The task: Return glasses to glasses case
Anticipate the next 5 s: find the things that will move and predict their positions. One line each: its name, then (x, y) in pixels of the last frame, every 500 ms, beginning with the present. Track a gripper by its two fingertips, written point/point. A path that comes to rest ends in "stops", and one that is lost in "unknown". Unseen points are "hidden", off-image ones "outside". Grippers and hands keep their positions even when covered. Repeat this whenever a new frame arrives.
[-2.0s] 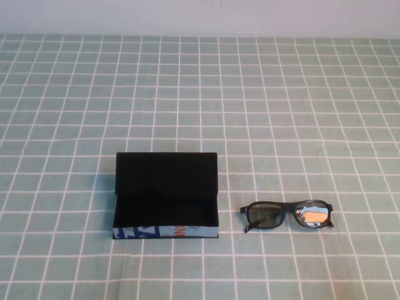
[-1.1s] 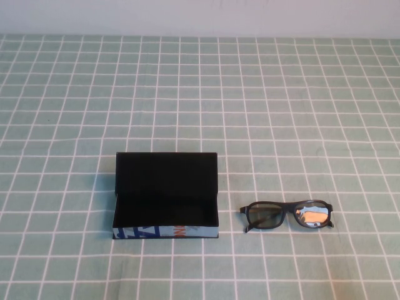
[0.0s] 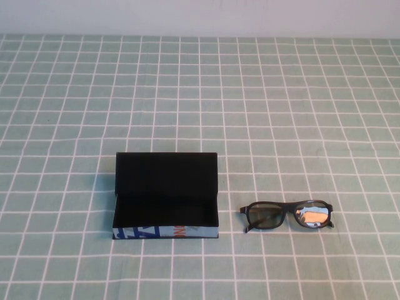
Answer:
black-framed glasses: (287, 215) (287, 215) (287, 215) (287, 215) (287, 215) (287, 215) (283, 194) (230, 180) (180, 194) (175, 208) (174, 212)
robot's left gripper: outside outside outside outside (78, 174)/(78, 174) (71, 176)/(71, 177) (71, 179)/(72, 179) (71, 178)/(71, 178) (70, 169)/(70, 169) (70, 171)/(70, 171) (73, 191)/(73, 191)
robot's right gripper: outside outside outside (368, 158)/(368, 158) (298, 194)/(299, 192) (286, 214)/(289, 197) (286, 212)/(287, 209) (232, 156)/(233, 153) (173, 201)/(173, 197) (173, 209)/(174, 202) (158, 175)/(159, 167)

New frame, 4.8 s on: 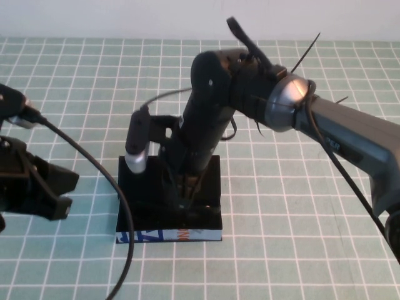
black-framed glasses: (174, 212) (173, 211) (172, 212) (171, 214) (170, 216) (168, 217) (167, 220) stops
robot's left gripper: (71, 178)/(71, 178) (70, 191)/(70, 191) (69, 188)/(69, 188) (69, 188)/(69, 188) (69, 190)/(69, 190) (70, 191)/(70, 191) (70, 191)/(70, 191) (121, 245)/(121, 245) (158, 252)/(158, 252) (158, 237)/(158, 237) (158, 238)/(158, 238)
robot's right gripper: (169, 199)/(170, 190) (174, 197)/(175, 187) (176, 214)/(178, 203) (173, 214)/(173, 212) (166, 216)/(166, 215) (167, 215)/(168, 213) (156, 192)/(158, 182) (185, 121)/(185, 121) (185, 133)/(185, 133) (176, 153)/(177, 153) (166, 159)/(166, 159)

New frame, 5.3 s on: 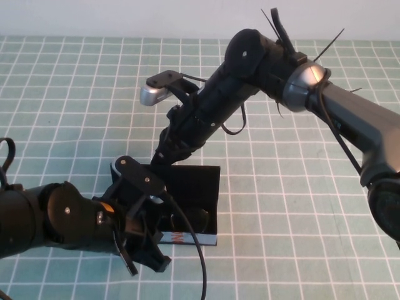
black and blue glasses case: (165, 205) (164, 218) stops
robot's left gripper: (158, 238)/(158, 238) (158, 239)/(158, 239) (122, 239)/(122, 239) (18, 138)/(18, 138) outside outside outside outside outside outside outside
robot's right gripper: (157, 165)/(157, 164) (161, 199)/(161, 199) (151, 148)/(151, 148) (159, 85)/(159, 85) (162, 195)/(162, 195) (166, 208)/(166, 208) (284, 18)/(284, 18) outside outside outside outside

